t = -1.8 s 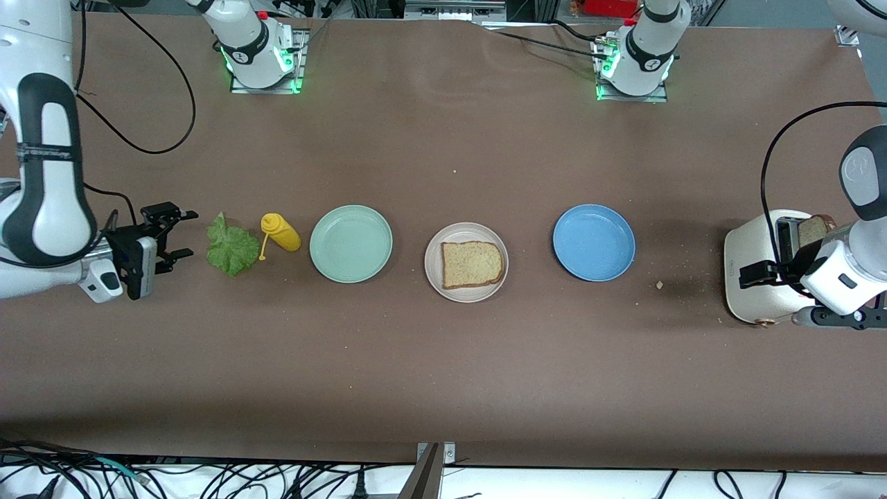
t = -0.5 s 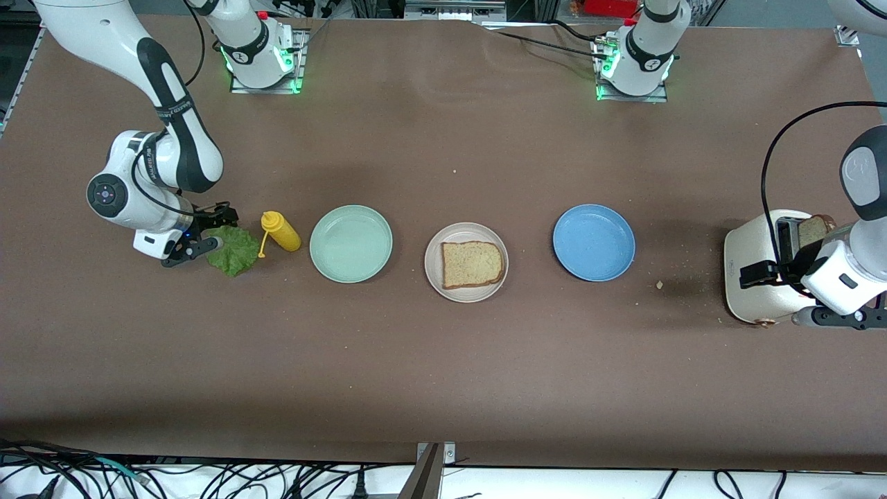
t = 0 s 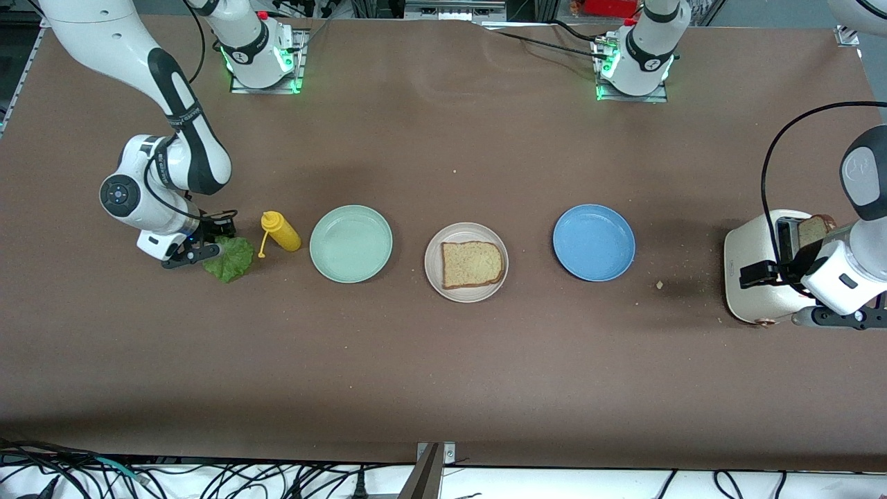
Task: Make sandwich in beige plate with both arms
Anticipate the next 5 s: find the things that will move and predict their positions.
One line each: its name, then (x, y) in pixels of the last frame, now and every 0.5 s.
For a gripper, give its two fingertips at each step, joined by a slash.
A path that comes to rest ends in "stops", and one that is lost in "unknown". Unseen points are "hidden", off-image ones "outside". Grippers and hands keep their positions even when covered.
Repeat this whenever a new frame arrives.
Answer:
green lettuce leaf: (229, 255) (227, 259) (209, 253) (225, 244) (298, 243) (404, 252) (455, 268) (460, 268) (465, 269) stops
robot's left gripper: (743, 283)/(793, 285) (754, 281)/(804, 283) stops
robot's right gripper: (211, 240)/(229, 235) (219, 238)/(221, 237) (198, 235)/(200, 235) (191, 210)/(194, 209) (280, 210)/(282, 209) (392, 221)/(394, 221) (446, 250)/(448, 250) (453, 249)/(456, 249) (443, 248)/(466, 250) (409, 236)/(448, 242) (351, 232)/(395, 233)

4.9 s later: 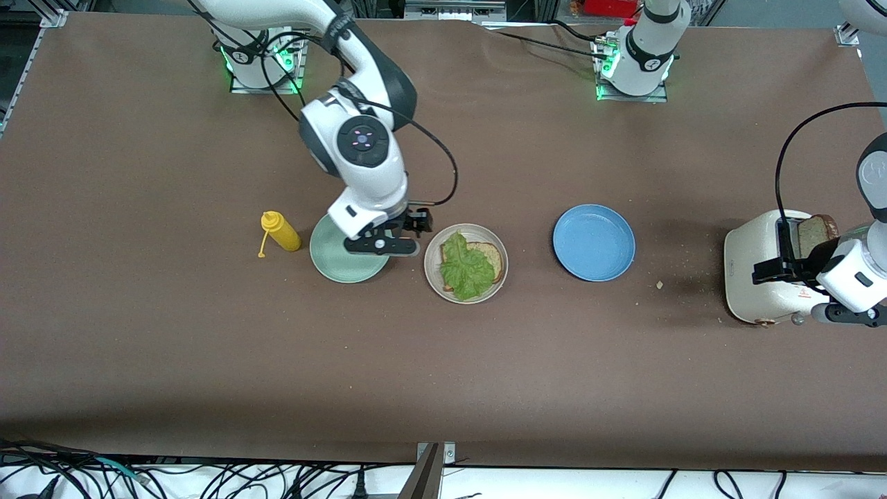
bread slice with brown crust: (816, 241) (816, 241) (816, 241) (816, 241) (816, 241) (816, 241) (816, 241) (803, 240) (759, 235) (716, 231) (637, 223)
robot's left gripper: (756, 279)/(805, 281) (755, 279)/(805, 281) (779, 275)/(829, 279) (803, 260)/(850, 267) (808, 252)/(854, 259) (808, 244)/(849, 249) (816, 246)/(827, 248) (822, 246)/(827, 247) (842, 242)/(847, 243) (773, 231)/(776, 233) (639, 229)/(641, 231)
robot's right gripper: (373, 232)/(416, 234) (262, 232)/(311, 232) (188, 200)/(238, 203) (110, 187)/(162, 189) (75, 169)/(126, 174) (81, 170)/(133, 174) (81, 176)/(135, 180) (83, 173)/(136, 177) (83, 173)/(136, 177) (85, 173)/(138, 177) (90, 172)/(144, 176)

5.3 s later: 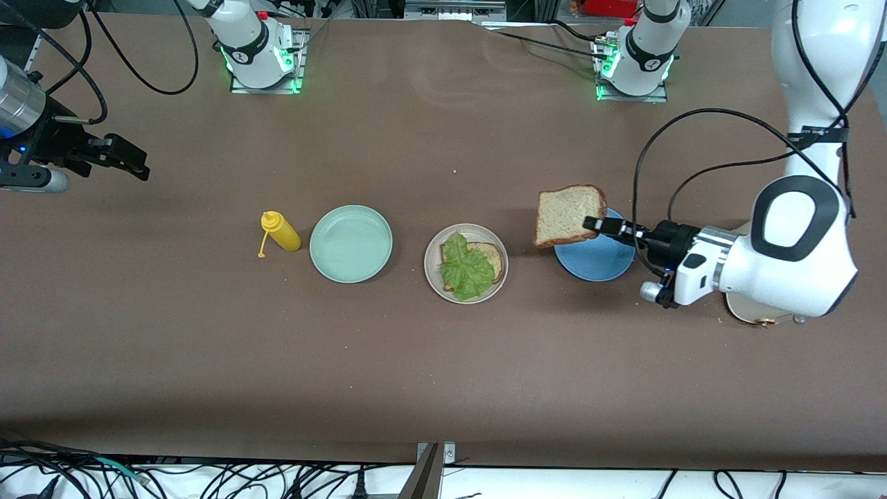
bread slice with brown crust: (570, 216) (529, 227) (492, 240) (472, 249) (463, 257) (468, 262) stops
robot's left gripper: (586, 221)/(588, 222) (545, 232)/(547, 232) (498, 245)/(500, 245) (476, 255)/(478, 256) (472, 259)/(475, 259) (477, 269)/(488, 270) (495, 278)/(515, 278) (552, 291)/(580, 292) (620, 284)/(656, 287) (668, 265)/(713, 268) (705, 239)/(753, 238)

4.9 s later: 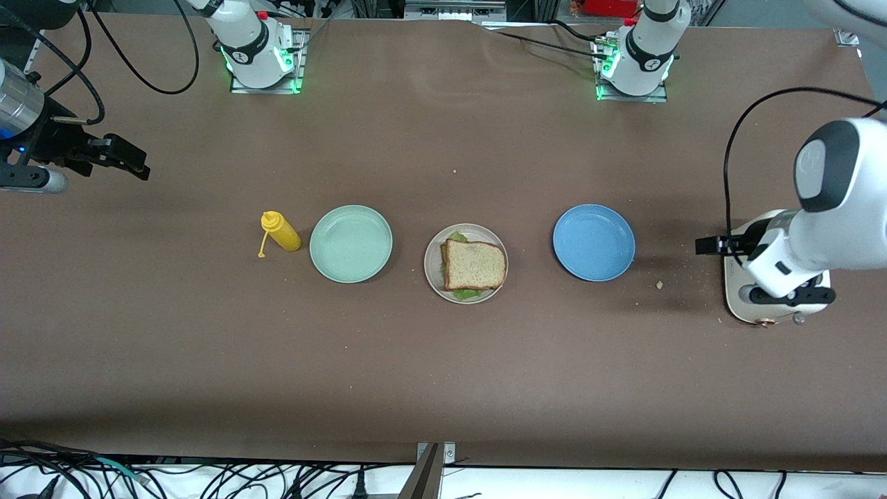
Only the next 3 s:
robot's left gripper: (699, 248)/(746, 248) (715, 215)/(765, 213) (720, 191)/(772, 190) (731, 194)/(784, 194) (742, 196)/(798, 194) (742, 197)/(797, 195) (743, 191)/(799, 201)

